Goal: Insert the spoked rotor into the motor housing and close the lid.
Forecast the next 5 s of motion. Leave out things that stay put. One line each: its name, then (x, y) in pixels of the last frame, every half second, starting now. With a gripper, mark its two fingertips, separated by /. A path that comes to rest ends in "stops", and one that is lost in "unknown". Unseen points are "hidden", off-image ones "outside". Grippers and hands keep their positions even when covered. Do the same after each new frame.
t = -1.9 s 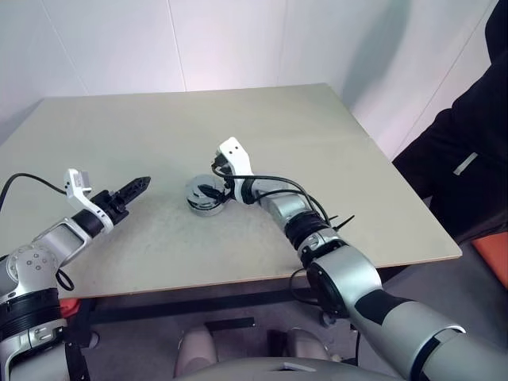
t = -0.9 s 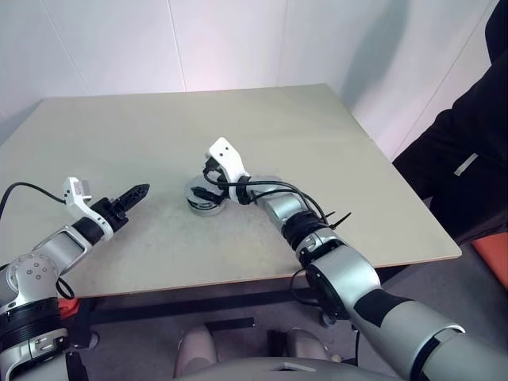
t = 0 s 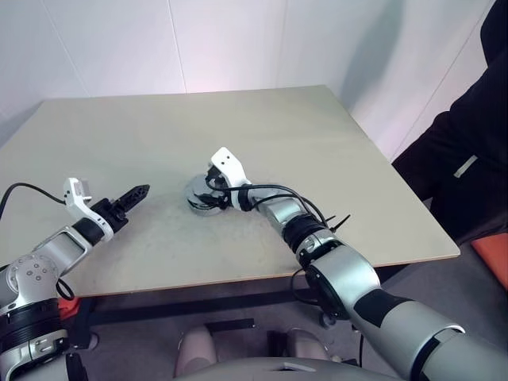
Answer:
left gripper: (149, 185)/(147, 190) (151, 186)/(148, 191) (151, 186)/(148, 191) (152, 186)/(150, 192) (154, 187)/(151, 193) (155, 188)/(153, 193) (156, 188)/(154, 194) (158, 188)/(156, 193) (168, 184)/(166, 190) (179, 181)/(176, 187) (194, 180)/(192, 186)

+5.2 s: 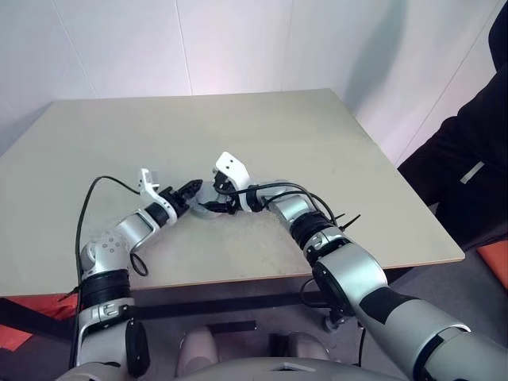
round gray motor housing: (207, 200) (209, 201) (206, 201) (203, 203) (202, 205) (202, 202) (202, 202) (201, 200) (201, 200) (203, 196) (210, 186)
left gripper: (202, 179)/(200, 186) (205, 186)/(202, 191) (205, 186)/(202, 192) (205, 184)/(202, 190) (202, 182)/(200, 188) (192, 185)/(190, 190) (191, 186)/(189, 191) (188, 188)/(186, 194) (186, 186)/(183, 191) (173, 176)/(172, 181) (165, 170)/(164, 176)
right gripper: (202, 205)/(213, 186) (203, 206)/(214, 187) (211, 207)/(225, 185) (219, 199)/(236, 188) (212, 195)/(229, 202) (206, 198)/(223, 209) (208, 194)/(221, 203) (211, 188)/(219, 195) (211, 187)/(220, 195) (214, 183)/(222, 191) (223, 174)/(228, 183)

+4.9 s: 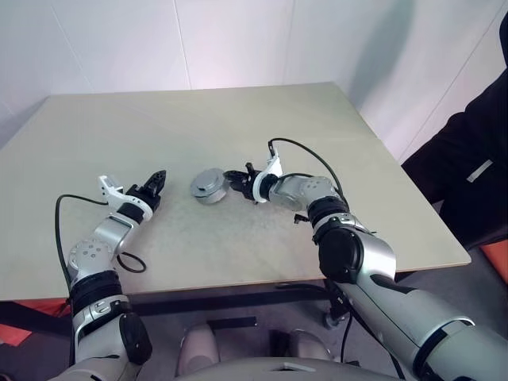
round gray motor housing: (210, 186) (210, 186) (210, 185) (222, 175) (223, 172) stops
left gripper: (165, 170)/(164, 176) (165, 171)/(164, 177) (164, 172)/(164, 178) (164, 173)/(164, 179) (164, 173)/(164, 179) (166, 173)/(165, 179) (167, 174)/(166, 180) (167, 176)/(166, 182) (184, 167)/(183, 173) (204, 162)/(203, 167) (210, 164)/(210, 169)
right gripper: (223, 174)/(228, 183) (222, 174)/(228, 183) (224, 173)/(229, 183) (223, 158)/(227, 168) (223, 152)/(227, 161) (234, 159)/(239, 159) (230, 167)/(238, 157) (219, 173)/(228, 157) (223, 147)/(240, 134) (247, 123)/(269, 116) (259, 119)/(282, 114)

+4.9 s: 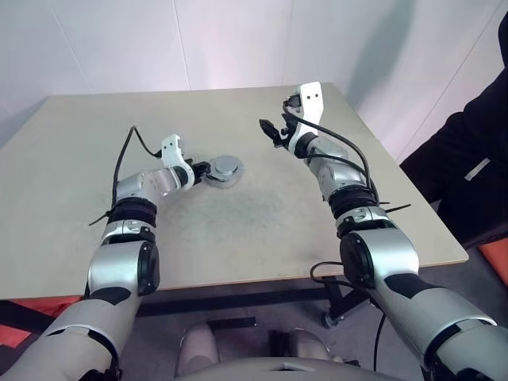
round gray motor housing: (224, 171) (224, 170) (226, 169) (227, 176) (225, 206) (226, 213) (229, 208) (243, 207) (258, 208) (274, 210) (275, 210)
left gripper: (210, 164)/(210, 168) (212, 167)/(211, 171) (214, 169)/(213, 173) (215, 181)/(214, 185) (216, 205)/(215, 210) (217, 211)/(216, 214) (222, 202)/(221, 207) (229, 195)/(227, 200) (236, 188)/(233, 193) (243, 182)/(240, 187) (240, 178)/(234, 179)
right gripper: (260, 119)/(282, 113) (258, 120)/(281, 115) (260, 121)/(282, 115) (263, 121)/(284, 116) (264, 122)/(286, 117) (264, 122)/(287, 117) (264, 123)/(287, 117) (262, 123)/(285, 117) (261, 124)/(283, 117) (260, 124)/(282, 117) (260, 149)/(280, 137)

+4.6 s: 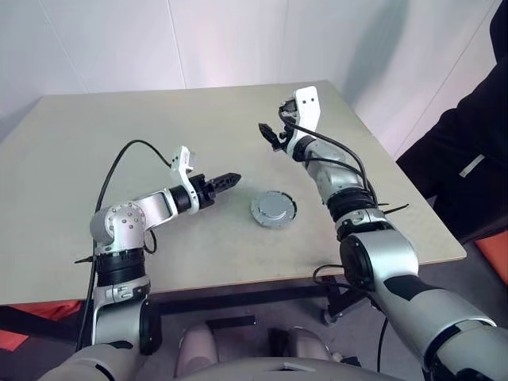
left gripper: (241, 175)/(238, 180) (239, 179)/(232, 179) (238, 183)/(227, 178) (235, 186)/(222, 178) (234, 187)/(221, 178) (235, 187)/(221, 178) (234, 187)/(221, 178) (234, 187)/(221, 179) (238, 189)/(224, 183) (253, 187)/(244, 188) (265, 203)/(259, 204)
right gripper: (259, 123)/(281, 117) (261, 156)/(280, 143) (262, 189)/(279, 169) (264, 215)/(277, 189) (264, 213)/(276, 194) (270, 208)/(280, 188) (270, 208)/(280, 189) (267, 208)/(276, 188) stops

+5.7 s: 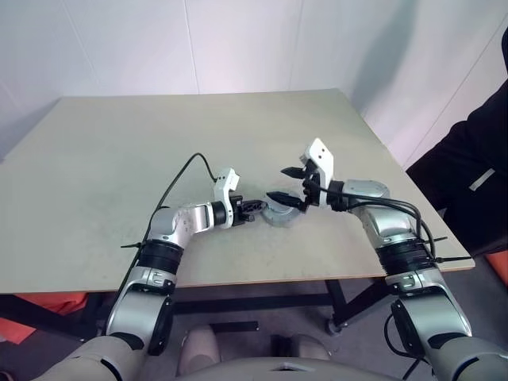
round gray motor housing: (282, 208) (284, 209) (283, 209) (283, 202) (265, 145) (231, 155) (223, 153) (219, 162) (222, 164) stops
left gripper: (268, 204)/(262, 206) (269, 204)/(265, 207) (268, 203)/(264, 206) (265, 201)/(260, 204) (215, 159)/(213, 166) (195, 142)/(199, 162) (200, 145)/(208, 170) (205, 142)/(210, 171) (217, 145)/(220, 174) stops
right gripper: (266, 194)/(280, 171) (291, 190)/(303, 198) (279, 202)/(294, 222) (268, 199)/(282, 216) (254, 137)/(260, 160) (219, 150)/(229, 170) (210, 150)/(221, 169) (206, 160)/(219, 178) (208, 163)/(222, 179) stops

